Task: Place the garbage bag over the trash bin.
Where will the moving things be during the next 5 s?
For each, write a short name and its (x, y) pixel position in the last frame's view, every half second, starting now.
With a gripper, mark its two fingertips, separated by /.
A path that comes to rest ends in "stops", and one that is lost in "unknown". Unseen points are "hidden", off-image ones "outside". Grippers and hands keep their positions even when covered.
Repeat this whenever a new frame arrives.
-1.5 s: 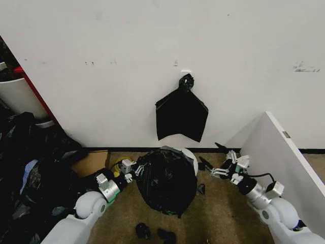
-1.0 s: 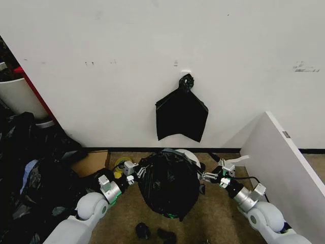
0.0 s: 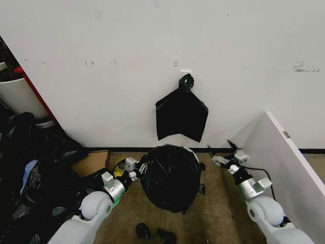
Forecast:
black garbage bag: (171, 178) (177, 173) (184, 167) (194, 171) (199, 176) (204, 178) (204, 178) (202, 178) stops
white trash bin: (171, 177) (177, 172) (184, 168) (193, 171) (199, 175) (203, 177) (203, 177) (201, 177) stops
robot's left gripper: (153, 158)/(154, 158) (149, 150)/(150, 150) (153, 151)/(154, 151) (171, 155)/(171, 155) (175, 159)/(175, 160) (179, 161)/(179, 161) (178, 162)/(178, 162) (179, 161)/(180, 161) (175, 158)/(176, 158) stops
robot's right gripper: (220, 143)/(205, 150) (210, 145)/(191, 144) (191, 160)/(177, 161) (200, 166)/(198, 166) (208, 165)/(207, 165) (206, 158)/(206, 158) (200, 152)/(200, 152) (207, 151)/(207, 151) (196, 165)/(195, 165) (193, 176)/(193, 176) (198, 168)/(198, 168)

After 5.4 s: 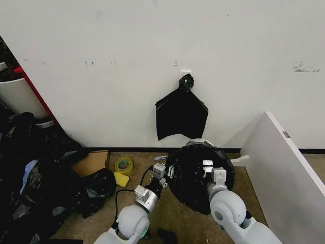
black garbage bag: (200, 177) (197, 174) (190, 166) (179, 157) (168, 149) (162, 147) (165, 148) (170, 153) (171, 163) (169, 177) (168, 181)
white trash bin: (200, 175) (197, 172) (190, 166) (179, 158) (170, 151) (165, 150) (169, 150) (172, 154) (172, 162) (170, 174) (170, 177)
robot's left gripper: (176, 157)/(176, 157) (177, 157)/(177, 157) (162, 149)/(162, 149) (158, 156)/(158, 156) (147, 158)/(147, 158) (141, 158)/(142, 158) (148, 158)/(148, 157) (150, 159)/(150, 158) (143, 151)/(144, 151) (149, 156)/(149, 156) (152, 158)/(152, 158)
robot's right gripper: (197, 166)/(197, 166) (198, 172)/(198, 172) (181, 153)/(176, 155) (189, 142)/(172, 149) (218, 142)/(198, 138) (214, 150)/(194, 147) (210, 148)/(191, 146) (226, 143)/(205, 142) (250, 139)/(228, 134) (226, 131)/(209, 131) (207, 141)/(195, 149)

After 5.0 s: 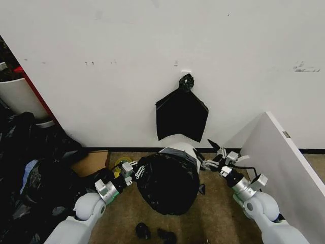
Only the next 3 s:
black garbage bag: (168, 181) (169, 183) (169, 187) (169, 190) (169, 196) stops
white trash bin: (170, 177) (171, 178) (171, 184) (170, 189) (169, 195) stops
robot's left gripper: (152, 158)/(152, 158) (153, 158)/(153, 158) (150, 155)/(150, 155) (151, 170)/(151, 170) (149, 184)/(150, 184) (140, 185)/(150, 185) (126, 161)/(145, 160)
robot's right gripper: (207, 141)/(195, 149) (201, 147)/(188, 157) (213, 139)/(198, 146) (213, 134)/(194, 137) (215, 136)/(196, 139) (213, 137)/(195, 141) (216, 136)/(198, 139)

